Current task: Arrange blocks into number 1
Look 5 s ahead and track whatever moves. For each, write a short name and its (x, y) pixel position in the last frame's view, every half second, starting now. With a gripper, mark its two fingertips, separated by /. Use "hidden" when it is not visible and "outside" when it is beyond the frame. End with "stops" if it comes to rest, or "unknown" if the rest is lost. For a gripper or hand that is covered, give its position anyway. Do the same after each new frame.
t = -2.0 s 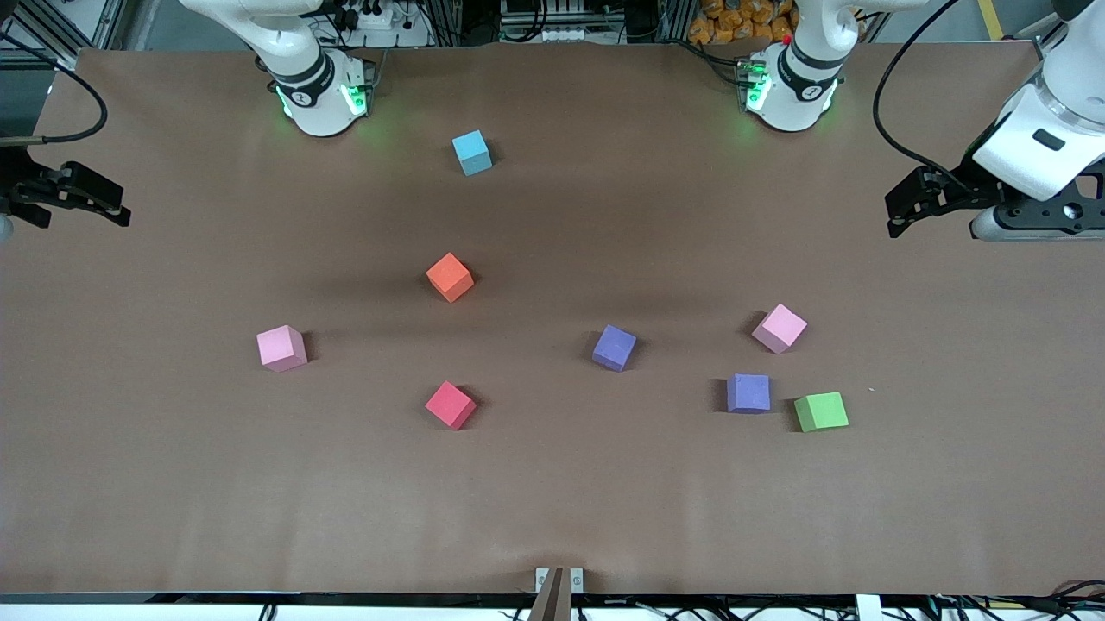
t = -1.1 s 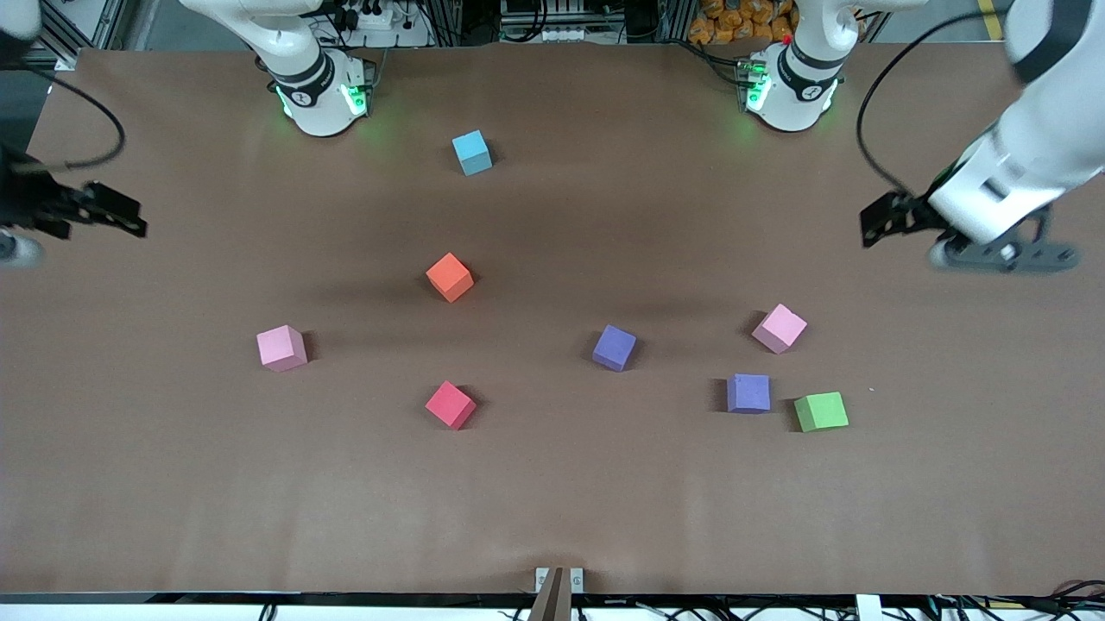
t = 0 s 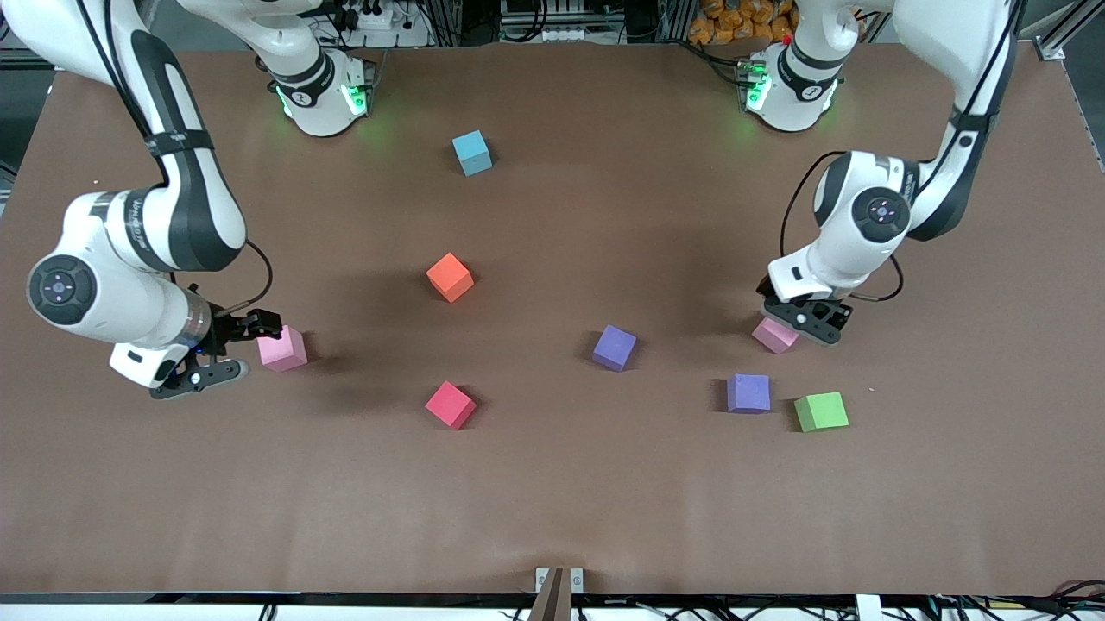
pink block: (779, 328) (777, 329) (775, 330) (699, 300) (617, 235) (579, 194) (559, 179) (562, 173) hidden (563, 173) (563, 173)
pink block: (281, 348) (281, 348) (283, 348) (283, 348) (282, 351) (280, 352) (304, 345) (357, 316) (387, 296) (432, 279) hidden
robot's left gripper: (768, 307)/(812, 329) (759, 316)/(801, 340) (759, 322)/(793, 341) (686, 295)/(715, 306) (602, 228)/(630, 235) (565, 191)/(592, 195) (542, 177)/(569, 177) (548, 177)/(574, 176) (537, 186)/(581, 186) (594, 251)/(641, 260) (695, 315)/(745, 330)
robot's right gripper: (224, 349)/(275, 334) (232, 347)/(278, 335) (240, 355)/(286, 343) (248, 360)/(293, 348) (258, 359)/(301, 348) (266, 359)/(293, 352) (289, 349)/(319, 347) (340, 318)/(371, 321) (370, 295)/(400, 298) (429, 273)/(459, 274) (498, 248)/(526, 248)

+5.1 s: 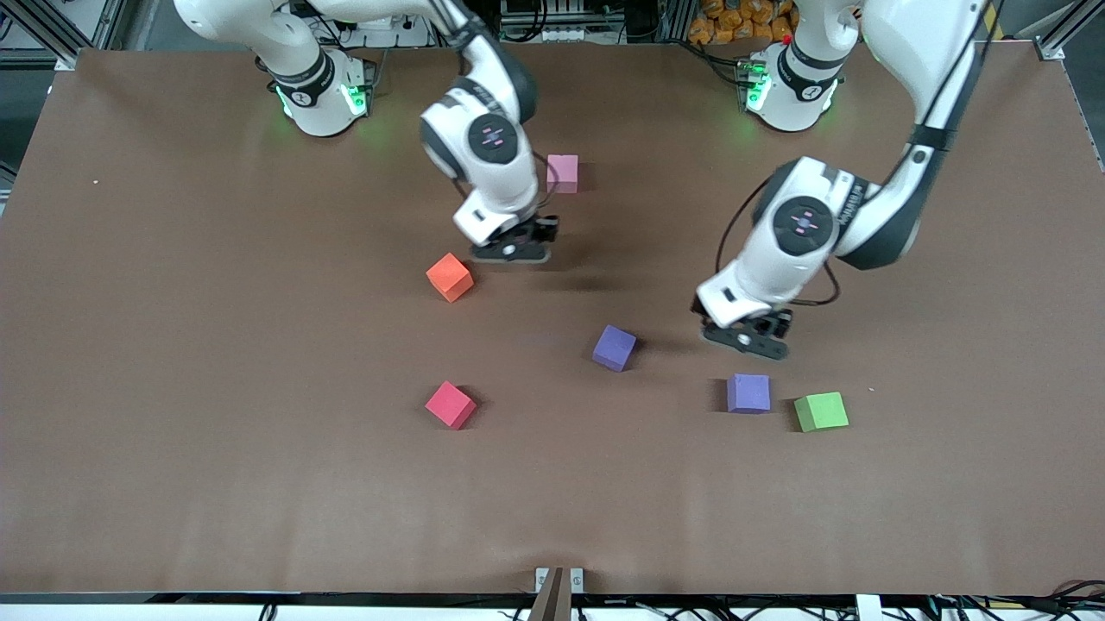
pink block: hidden (553, 225) (561, 206) (561, 200) (561, 200) (561, 200) (561, 200) (561, 200) hidden hidden hidden
purple block: (748, 393) (748, 393) (748, 393) (748, 393) (747, 393) (741, 392) (691, 357) (614, 299) (575, 264) (563, 246) (561, 236)
robot's left gripper: (704, 321)/(753, 335) (741, 358)/(792, 361) (732, 382)/(781, 379) (731, 386)/(780, 382) (733, 391)/(780, 389) (729, 391)/(759, 392) (671, 348)/(702, 350) (586, 288)/(615, 287) (555, 256)/(582, 253) (552, 240)/(577, 238) (546, 228)/(571, 226)
robot's right gripper: (508, 245)/(537, 245) (540, 225)/(567, 225) (548, 205)/(574, 204) (548, 202)/(577, 201) (525, 216)/(569, 217) (447, 271)/(493, 280) (418, 272)/(453, 299) (414, 271)/(444, 302) (415, 267)/(444, 298) (419, 264)/(450, 293) (426, 265)/(457, 292)

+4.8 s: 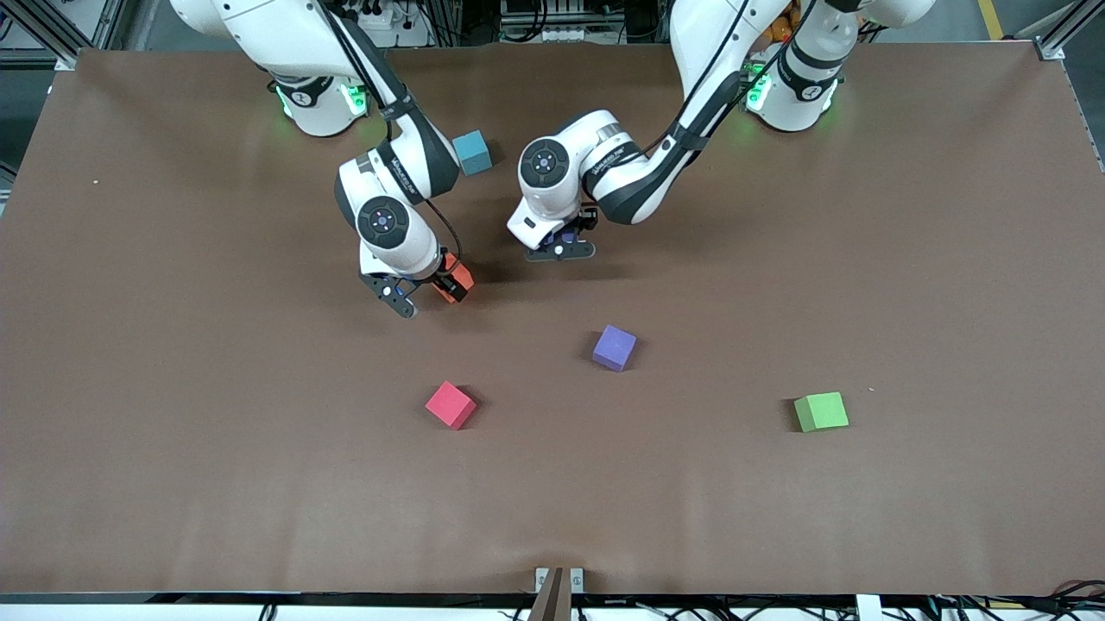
purple block: (561, 238) (561, 233) (561, 228) (561, 226) hidden (561, 226) (561, 226) hidden hidden hidden (563, 216)
orange block: (449, 278) (449, 278) (449, 279) (452, 286) (476, 283) (506, 274) (533, 269) (553, 263) (561, 254) stops
robot's left gripper: (549, 232)/(574, 230) (546, 226)/(571, 224) (543, 226)/(574, 224) (534, 234)/(581, 234) (565, 279)/(612, 294) (582, 323)/(625, 346) (587, 333)/(629, 358) (592, 341)/(632, 365) (592, 344)/(626, 365) (602, 358)/(626, 371) (635, 360)/(663, 372)
robot's right gripper: (423, 264)/(455, 291) (429, 269)/(457, 292) (434, 274)/(458, 292) (435, 282)/(459, 296) (460, 288)/(492, 291) (490, 281)/(522, 280) (515, 272)/(546, 269) (539, 266)/(568, 264) (547, 256)/(577, 255) (541, 254)/(583, 253) (506, 262)/(552, 267)

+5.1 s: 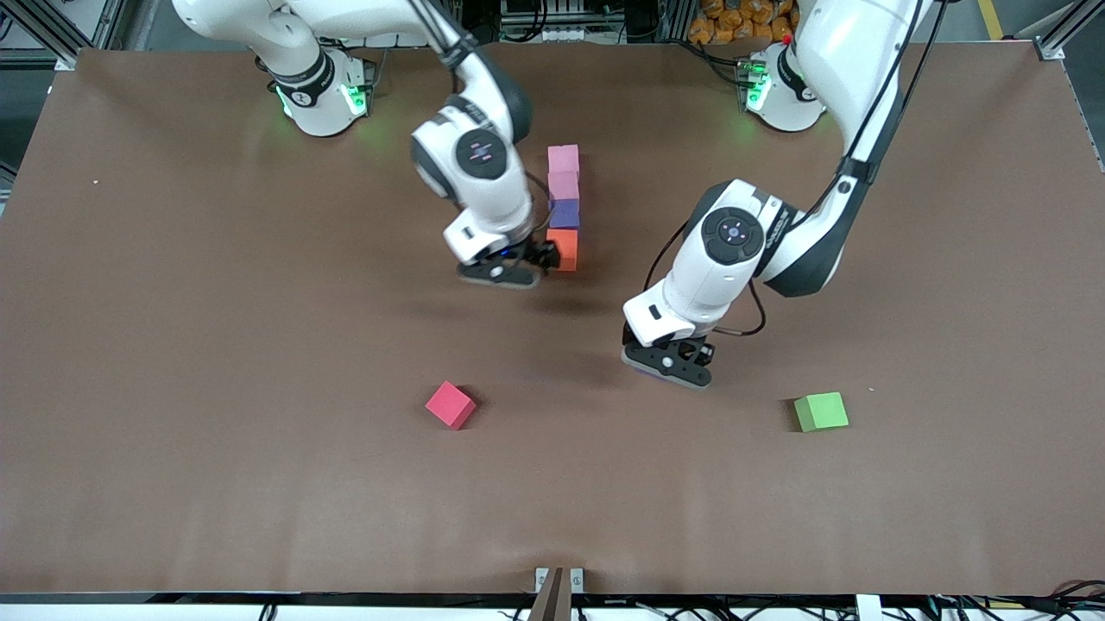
robot's left gripper: (637, 359)/(666, 370) (623, 342)/(654, 343) (581, 307)/(610, 307) (565, 299)/(593, 300) (549, 296)/(576, 298) (544, 291)/(570, 293) (541, 288)/(567, 290) (543, 289)/(568, 292) (545, 289)/(570, 291) (533, 287)/(575, 291) (546, 302)/(598, 304)
robot's right gripper: (498, 266)/(544, 272) (386, 323)/(437, 324) (201, 310)/(263, 308) (78, 272)/(150, 271) (25, 225)/(100, 222) stops

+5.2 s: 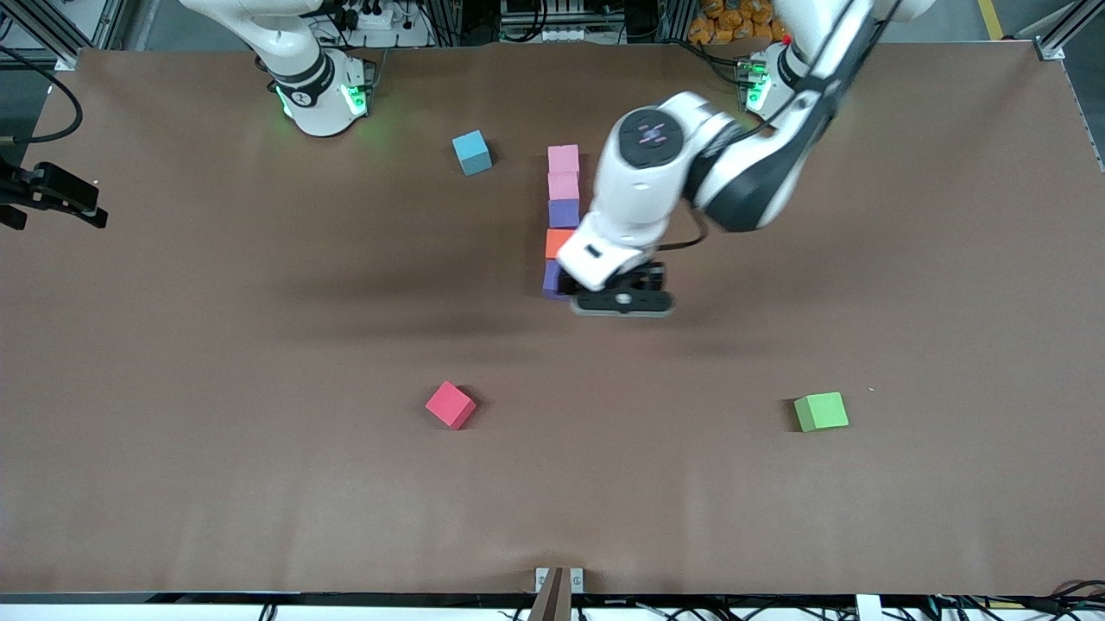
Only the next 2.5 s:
robot's left gripper: (574, 304)/(629, 305) (717, 300)/(783, 299) (857, 269)/(931, 270) (907, 250)/(979, 252) (912, 226)/(986, 228) (926, 225)/(1001, 226)

